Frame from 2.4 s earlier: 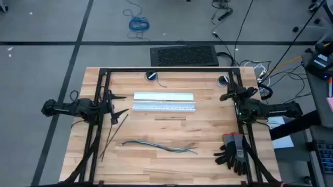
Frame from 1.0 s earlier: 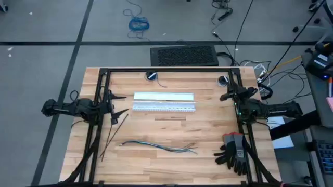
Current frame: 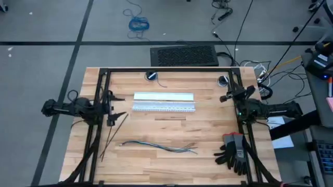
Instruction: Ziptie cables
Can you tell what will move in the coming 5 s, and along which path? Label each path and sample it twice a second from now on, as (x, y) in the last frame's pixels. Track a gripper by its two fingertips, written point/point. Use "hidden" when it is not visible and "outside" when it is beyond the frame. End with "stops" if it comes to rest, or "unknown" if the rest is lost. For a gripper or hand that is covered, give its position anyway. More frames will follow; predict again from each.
left gripper: (125, 100)/(126, 112) (125, 100)/(125, 113) (127, 97)/(128, 108) (131, 96)/(133, 106) (136, 96)/(139, 105) (141, 97)/(143, 105) (146, 101)/(147, 107) (140, 101)/(142, 106) (132, 99)/(133, 103) (124, 108)/(127, 112) (122, 112)/(126, 115)
right gripper: (227, 81)/(232, 79) (225, 85)/(229, 82) (215, 92)/(215, 95) (206, 94)/(205, 98) (197, 94)/(196, 98) (189, 95)/(187, 100) (181, 100)/(181, 105) (180, 102)/(180, 107) (180, 100)/(179, 106) (177, 93)/(176, 99) (177, 92)/(176, 98)

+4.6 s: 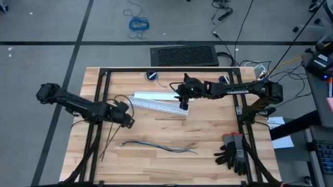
black zip tie: (114, 136) (115, 136) (116, 137) (118, 138) (125, 130) (132, 122) (135, 129) (137, 130) (140, 136) (141, 143) (143, 152)
left gripper: (122, 110)/(126, 114) (123, 113)/(126, 116) (123, 116)/(126, 118) (124, 118)/(126, 119) (130, 111)/(131, 112) (135, 104)/(136, 105) (139, 111)/(140, 112) (139, 111)/(140, 112) (140, 115)/(142, 116) (142, 123)/(143, 124) (144, 131)/(145, 132)
right gripper: (176, 91)/(175, 97) (177, 92)/(176, 98) (178, 93)/(177, 99) (180, 94)/(178, 100) (176, 100)/(175, 106) (173, 107)/(171, 112) (172, 109)/(169, 113) (168, 121)/(165, 127) (153, 131)/(155, 135) (152, 138)/(152, 143) (152, 141)/(152, 148)

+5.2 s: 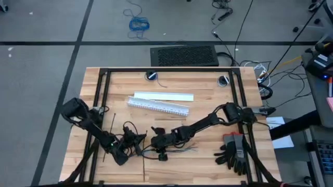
black zip tie: (144, 156) (143, 162) (141, 165) (141, 163) (145, 154) (149, 145) (155, 140) (156, 140) (157, 150) (159, 151) (162, 149)
left gripper: (146, 134)/(147, 135) (145, 140)/(146, 141) (143, 144)/(144, 145) (144, 143)/(145, 144) (148, 134)/(149, 135) (151, 126)/(152, 127) (158, 122)/(159, 123) (158, 122)/(160, 123) (157, 132)/(158, 133) (159, 133)/(160, 134) (163, 131)/(164, 132)
right gripper: (152, 142)/(152, 149) (152, 159)/(152, 165) (143, 172)/(145, 179) (144, 176)/(147, 182) (157, 165)/(159, 172) (170, 155)/(171, 161) (189, 148)/(187, 153) (196, 149)/(194, 153) (186, 162)/(186, 167) (186, 164)/(185, 169) (188, 163)/(188, 167)

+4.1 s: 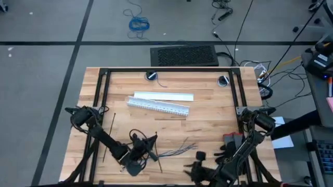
black zip tie: (157, 152) (160, 150) (163, 149) (165, 147) (169, 145) (173, 148) (171, 154) (175, 156) (176, 156) (172, 161) (172, 162)
left gripper: (156, 135)/(157, 136) (160, 133)/(161, 134) (164, 131)/(165, 132) (168, 128)/(169, 129) (171, 127)/(173, 128) (175, 130)/(176, 131) (174, 137)/(175, 138) (180, 139)/(181, 140) (184, 139)/(185, 140) (179, 145)/(180, 146) (177, 146)/(178, 147)
right gripper: (184, 166)/(184, 171) (186, 164)/(186, 169) (189, 163)/(188, 167) (191, 161)/(190, 165) (198, 163)/(198, 168) (202, 167)/(203, 172) (203, 172)/(204, 176) (199, 179)/(201, 183) (199, 179)/(201, 184) (196, 177)/(198, 182) (191, 176)/(193, 180)

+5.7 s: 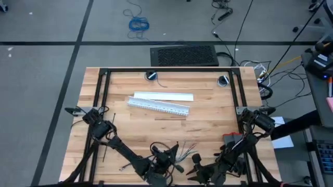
black zip tie: (173, 161) (172, 161) (169, 164) (180, 162) (173, 151) (165, 157) (163, 164) (164, 169) (167, 171) (170, 173) (172, 175)
left gripper: (177, 144)/(178, 145) (176, 142)/(177, 143) (173, 148)/(174, 149) (193, 153)/(193, 154) (179, 135)/(180, 136) (165, 143)/(166, 144) (160, 150)/(162, 152) (162, 152)/(163, 153) (165, 154)/(166, 155) (169, 156)/(170, 157) (172, 157)/(173, 158)
right gripper: (186, 175)/(187, 179) (187, 173)/(188, 178) (189, 174)/(190, 179) (191, 179)/(193, 184) (195, 178)/(197, 183) (190, 175)/(192, 180) (183, 172)/(185, 176) (178, 171)/(180, 175) (176, 176)/(178, 179) (174, 182)/(175, 184) (172, 186)/(174, 186)

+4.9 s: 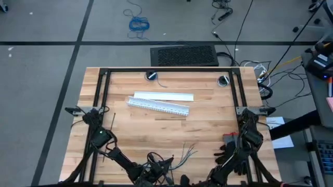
black zip tie: (172, 175) (172, 175) (172, 174) (172, 174) (173, 173) (174, 169) (173, 163) (173, 161) stops
right gripper: (172, 186)/(174, 186) (172, 186)/(173, 186) (172, 186)/(173, 186) (172, 186)/(173, 186) (174, 186)/(175, 186) (176, 181)/(177, 182) (175, 168)/(176, 169) (176, 162)/(177, 163) (175, 159)/(176, 161) stops

